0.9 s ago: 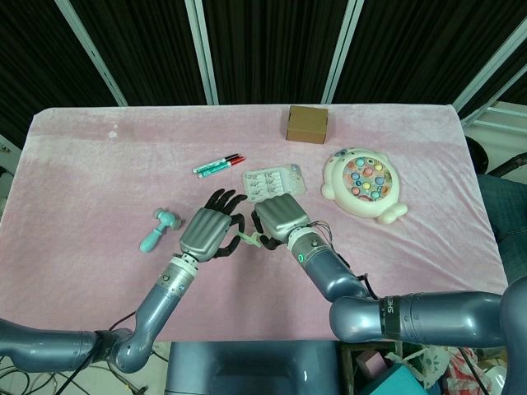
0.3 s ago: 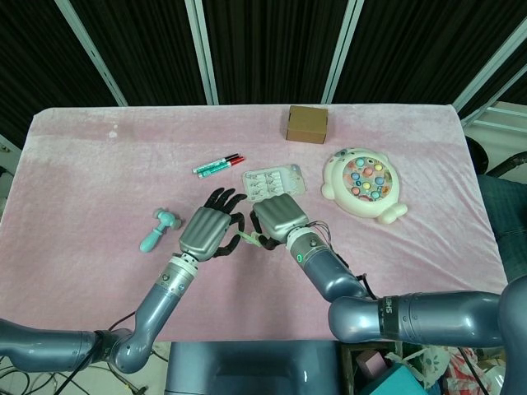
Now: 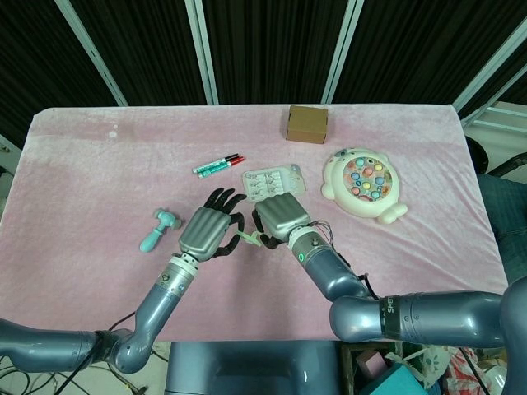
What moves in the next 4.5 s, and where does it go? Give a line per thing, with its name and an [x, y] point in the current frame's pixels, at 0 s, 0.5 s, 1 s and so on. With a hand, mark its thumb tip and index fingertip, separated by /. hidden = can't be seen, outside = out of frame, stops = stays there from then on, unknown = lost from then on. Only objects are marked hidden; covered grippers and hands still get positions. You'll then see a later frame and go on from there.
pale green sticky note pad: [249, 239] [247, 235] [227, 222] [210, 223] [200, 231] [198, 236] [202, 239] stops
pale green sticky note sheet: [257, 236] [261, 235] [281, 223] [304, 226] [308, 240] [303, 253] [305, 261] stops
left robot hand: [238, 235]/[241, 229] [235, 232]/[238, 225] [215, 220]/[218, 213] [197, 221]/[201, 215] [189, 229]/[192, 223] [188, 234]/[192, 228] [191, 244]/[200, 223] [191, 242]/[202, 206] [151, 219]/[156, 175] [78, 248]/[70, 202]
right robot hand: [263, 236]/[262, 230] [266, 235]/[265, 230] [287, 226]/[287, 221] [310, 229]/[309, 223] [314, 244]/[313, 238] [309, 257]/[309, 252] [313, 266]/[305, 246] [325, 256]/[316, 223] [376, 226]/[374, 183] [431, 239]/[435, 188]

